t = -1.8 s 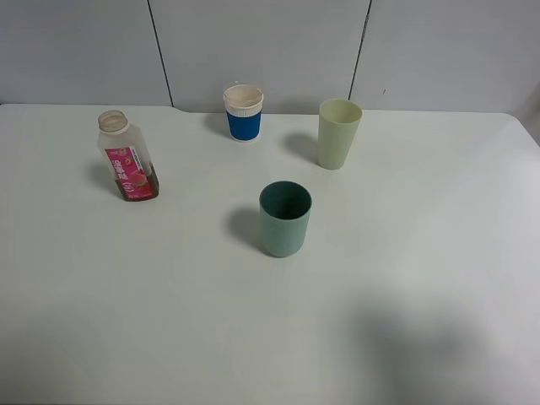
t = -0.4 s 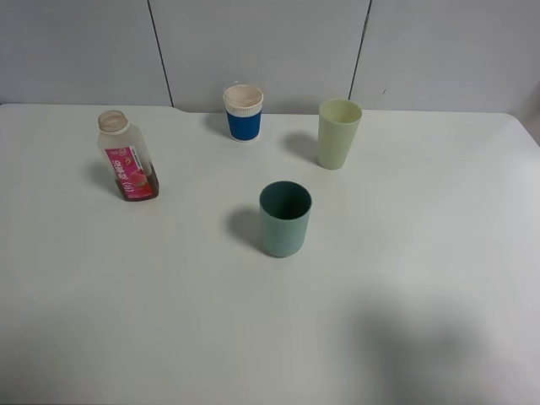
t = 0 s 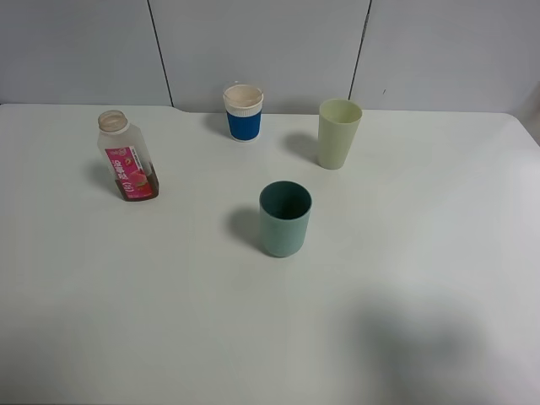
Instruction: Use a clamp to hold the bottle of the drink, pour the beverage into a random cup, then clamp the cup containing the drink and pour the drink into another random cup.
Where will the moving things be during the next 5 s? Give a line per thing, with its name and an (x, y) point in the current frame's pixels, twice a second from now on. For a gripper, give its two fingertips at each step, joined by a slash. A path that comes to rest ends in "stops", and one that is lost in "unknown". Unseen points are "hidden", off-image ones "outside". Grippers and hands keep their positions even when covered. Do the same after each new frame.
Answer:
left gripper: outside outside (51, 187)/(47, 179) (87, 159)/(83, 152) (77, 165)/(73, 156) (93, 174)/(80, 149) (109, 182)/(89, 143) (139, 183)/(119, 142) (155, 187)/(137, 145) (158, 187)/(141, 146) (154, 178)/(141, 151)

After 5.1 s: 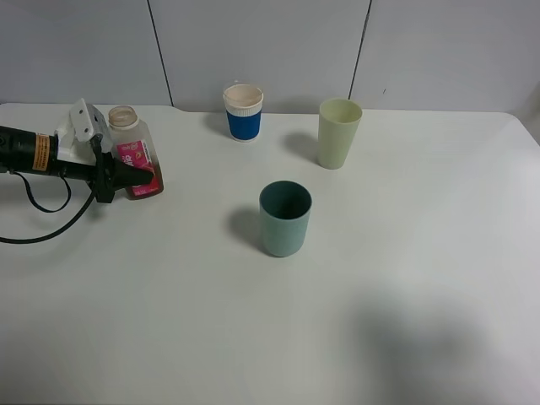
clear drink bottle with pink label: (136, 154) (110, 108) (65, 94) (45, 109) (80, 132) (121, 133) (162, 135) (197, 150) (219, 162) (222, 163) (227, 158)
left gripper: (154, 176)/(141, 152) (133, 130)/(117, 110) (94, 113)/(70, 95) (83, 128)/(47, 112) (118, 152)/(75, 134) (153, 155)/(111, 133) (188, 158)/(146, 131) (214, 174)/(179, 136) (228, 188)/(202, 141) (224, 190)/(209, 141) (220, 184)/(214, 135)

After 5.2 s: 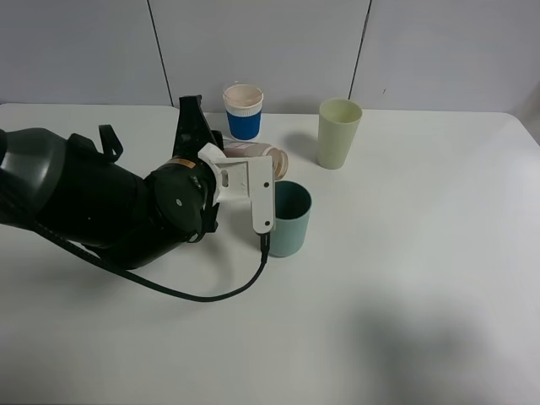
clear drink bottle with pink label: (229, 155) (230, 152) (231, 149) (230, 145) (230, 138) (229, 133) (230, 128) (231, 125) (232, 124) (236, 118) (238, 114)
left gripper: (219, 181)/(218, 132) (219, 177)/(218, 128) (219, 175)/(220, 126) (217, 170)/(223, 122) (214, 163)/(224, 115) (212, 157)/(225, 109) (210, 152)/(226, 104) (210, 147)/(229, 101) (210, 146)/(231, 99) (211, 140)/(235, 95) (212, 136)/(236, 92)

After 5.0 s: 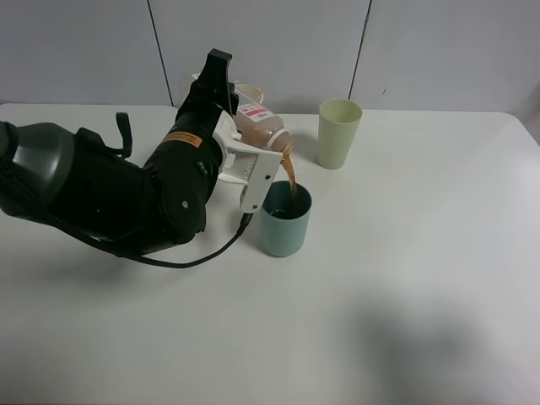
clear drink bottle with pink label: (238, 114) (240, 111) (244, 105) (254, 102) (259, 102) (247, 109) (227, 98) (190, 58) (112, 54) (90, 82) (102, 118)
left gripper: (212, 136)/(236, 92) (213, 133)/(239, 90) (215, 126)/(245, 85) (222, 121)/(256, 83) (226, 121)/(264, 84) (233, 129)/(245, 82) (235, 124)/(215, 75) (212, 89)/(171, 56) (144, 78)/(107, 58) (121, 102)/(88, 84) (130, 137)/(100, 117)

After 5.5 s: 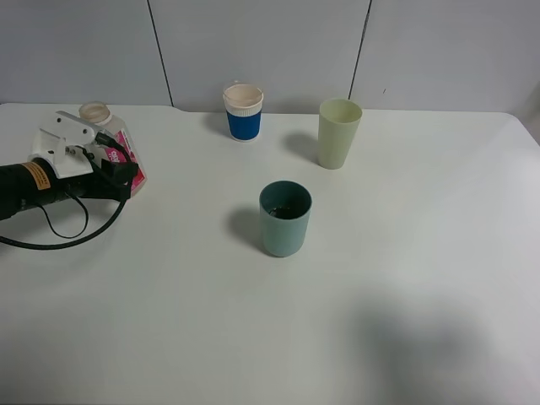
left gripper: (138, 170)/(111, 148) (141, 175)/(115, 153) (149, 180)/(113, 148) (136, 170)/(89, 136) (107, 151)/(52, 124) (79, 132)/(17, 112) outside outside outside outside outside

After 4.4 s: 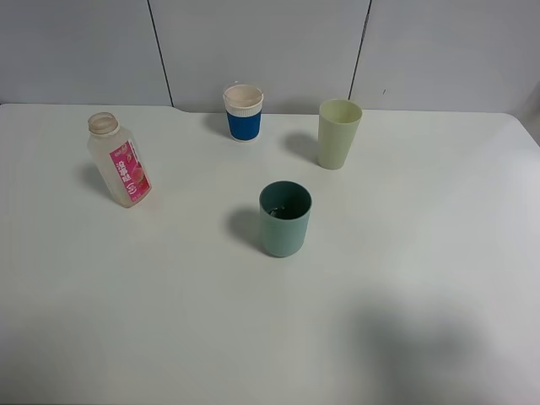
right gripper: outside outside outside outside outside outside outside outside outside (497, 153)/(497, 144) (419, 192)/(416, 183)

